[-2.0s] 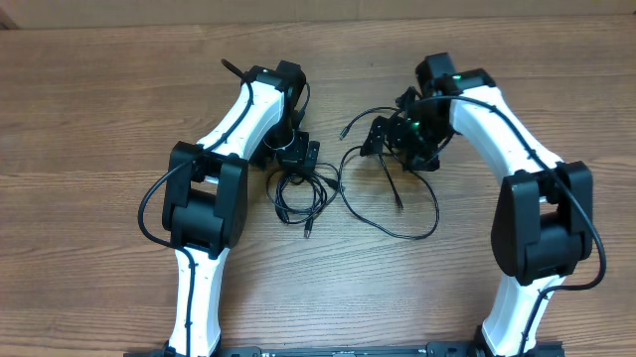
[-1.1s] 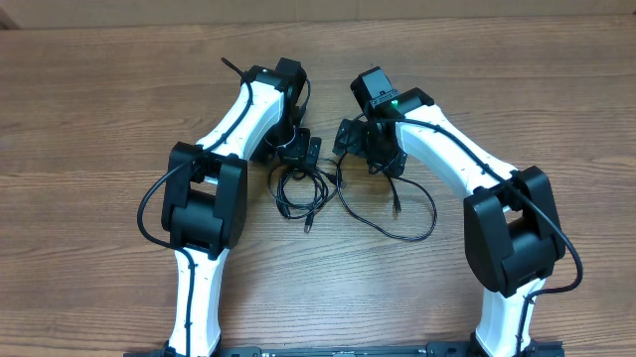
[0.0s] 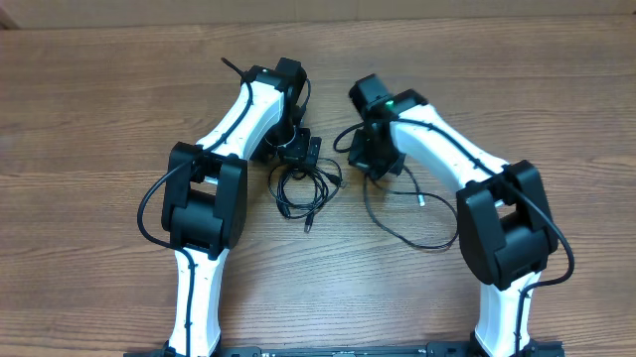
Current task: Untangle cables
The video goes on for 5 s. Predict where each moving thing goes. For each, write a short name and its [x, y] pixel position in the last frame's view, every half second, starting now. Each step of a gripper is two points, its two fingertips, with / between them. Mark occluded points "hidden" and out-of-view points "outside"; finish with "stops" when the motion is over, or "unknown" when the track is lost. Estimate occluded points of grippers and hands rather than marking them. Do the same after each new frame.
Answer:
thin black cable: [407, 198] [465, 188] [523, 178] [568, 196] [578, 206] [566, 208] [573, 210] stops
tangled black cable bundle: [304, 190] [304, 190] [304, 190] [304, 190] [304, 190] [304, 190] [304, 190] [304, 190] [304, 190] [299, 191] [280, 194]
robot's left gripper: [269, 164]/[311, 168] [269, 164]/[311, 168] [269, 163]/[311, 167] [269, 163]/[311, 167] [269, 163]/[311, 167] [269, 163]/[311, 167] [269, 163]/[311, 167] [271, 163]/[313, 167] [277, 163]/[313, 165] [237, 163]/[275, 157] [259, 161]/[286, 158]
robot's right gripper: [369, 169]/[369, 169] [441, 159]/[441, 159] [529, 136]/[529, 136] [589, 164]/[589, 164] [594, 179]/[596, 181] [571, 170]/[607, 194] [556, 148]/[594, 177] [478, 137]/[513, 155] [392, 161]/[427, 172] [325, 171]/[358, 175] [292, 182]/[316, 182]

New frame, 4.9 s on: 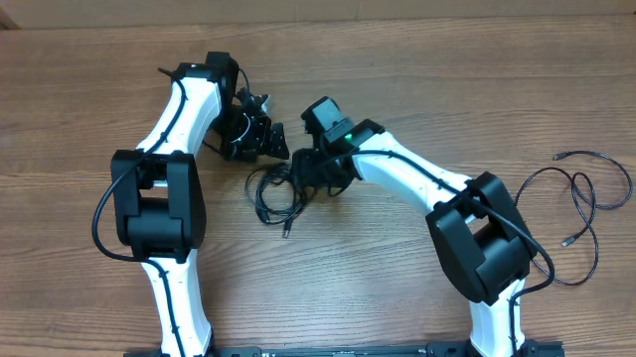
tangled black cable bundle: [280, 194] [278, 194] [278, 194] [278, 194] [276, 201] [268, 208] [264, 211] [265, 210] [265, 208] [258, 214] [251, 221]
robot's left gripper: [259, 161]/[288, 156] [249, 162]/[257, 162] [256, 165]/[256, 165] [239, 166]/[239, 166] [230, 166]/[234, 166] stops
robot's right gripper: [294, 180]/[320, 180] [303, 182]/[312, 182] [310, 176]/[311, 176] [305, 167]/[306, 167] [297, 186]/[297, 186] [292, 218]/[293, 219] [276, 199]/[276, 199] [257, 192]/[259, 192] [278, 182]/[278, 182] [332, 166]/[332, 166] [293, 210]/[293, 210]

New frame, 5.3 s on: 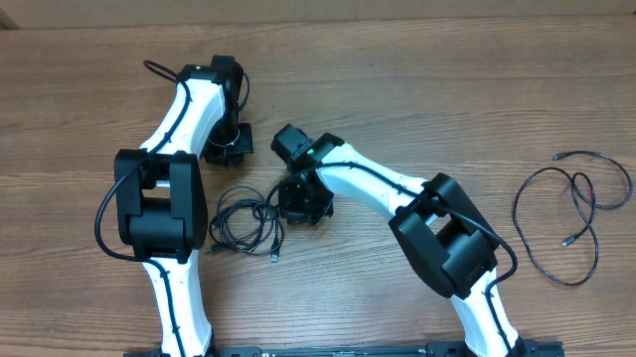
tangled black cable bundle: [246, 224] [246, 224] [256, 216] [288, 197] [294, 193] [278, 196] [267, 201] stops
robot's left gripper: [229, 166]/[235, 166] [229, 166]/[235, 165] [228, 166]/[234, 165] [222, 167]/[229, 166] [221, 167]/[229, 166] [221, 167]/[229, 166] [249, 166]/[258, 165] [265, 167]/[278, 166] [269, 165]/[280, 165] [261, 169]/[264, 169] [280, 175]/[284, 175]
robot's right gripper: [293, 222]/[293, 222] [257, 210]/[271, 204] [260, 215]/[270, 208] [309, 186]/[315, 185] [307, 197]/[321, 198] [264, 216]/[280, 215] [292, 185]/[315, 184] [315, 177]/[323, 177] [306, 196]/[319, 193] [305, 196]/[307, 195] [304, 194]/[304, 194]

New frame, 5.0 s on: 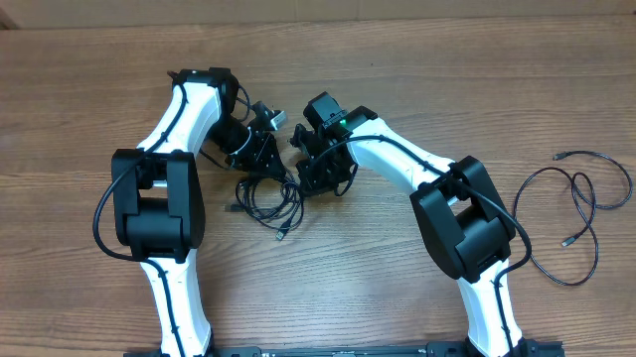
tangled black cable bundle: [269, 200] [266, 197] [266, 195] [265, 193] [264, 192] [264, 192] [267, 191] [270, 189] [279, 184] stops
robot's left gripper: [280, 175]/[284, 175] [274, 176]/[280, 176] [273, 175]/[285, 178] [275, 174]/[286, 176] [275, 174]/[286, 176] [275, 176]/[284, 177] [276, 175]/[283, 176] [275, 175]/[281, 176] [284, 175]/[290, 176] [269, 171]/[278, 173] [271, 175]/[271, 175]
robot's right gripper: [304, 194]/[304, 194] [301, 189]/[301, 189] [300, 187]/[300, 187] [293, 185]/[307, 183] [294, 189]/[307, 186] [293, 187]/[302, 185] [293, 189]/[299, 188] [300, 189]/[300, 189] [316, 180]/[316, 180] [326, 153]/[326, 153] [309, 171]/[317, 171]

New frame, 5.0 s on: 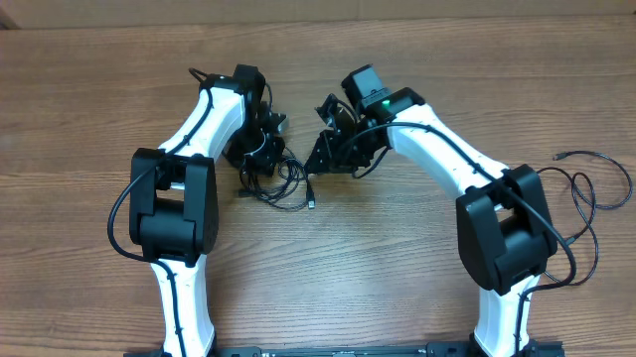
tangled black cable bundle: [277, 181] [277, 181] [277, 181] [279, 175] [267, 164] [283, 155] [281, 157] [272, 161] [263, 165] [293, 163] [312, 159]
robot's left gripper: [271, 175]/[271, 175] [257, 159]/[273, 160] [242, 155]/[266, 155] [255, 166]/[257, 166] [242, 168]/[243, 168] [259, 151]/[259, 151] [282, 154]/[283, 154] [260, 165]/[260, 165] [235, 166]/[237, 165] [277, 164]/[277, 164] [291, 160]/[291, 160]
robot's right gripper: [309, 171]/[317, 171] [300, 171]/[319, 173] [282, 176]/[297, 178] [287, 193]/[288, 193] [333, 171]/[333, 171] [338, 166]/[353, 168] [330, 165]/[340, 168] [369, 168]/[369, 168] [393, 163]/[405, 168] [341, 161]/[371, 174] [348, 166]/[348, 166]

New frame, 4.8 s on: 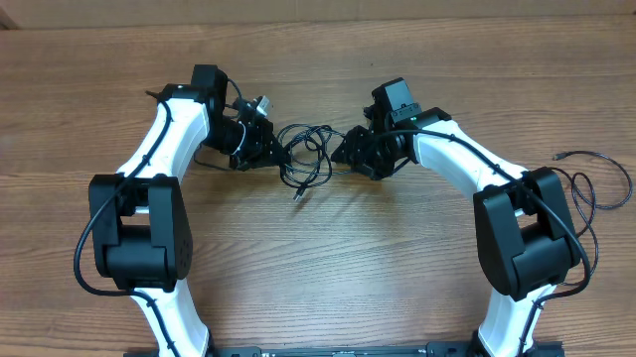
tangled black cable bundle: [308, 158] [317, 162] [334, 162] [355, 157] [353, 156] [352, 156] [353, 157] [337, 154] [317, 162] [310, 174] [304, 175]
robot's left gripper: [289, 159]/[290, 159] [294, 165]/[294, 165] [288, 169]/[289, 169] [247, 173]/[269, 169] [300, 167]/[312, 165] [319, 166]/[331, 162] [330, 175]/[331, 175] [303, 162]/[303, 162] [229, 168]/[229, 168] [184, 196]/[184, 196] [172, 207]/[172, 207]
robot's right gripper: [337, 161]/[351, 167] [365, 170]/[365, 170] [386, 171]/[387, 171] [418, 166]/[418, 166] [410, 166]/[410, 166] [410, 166]/[410, 166] [410, 166]/[410, 166] [408, 166]/[408, 166] [406, 167]/[406, 167] [417, 167]/[417, 167] [432, 160]/[432, 160]

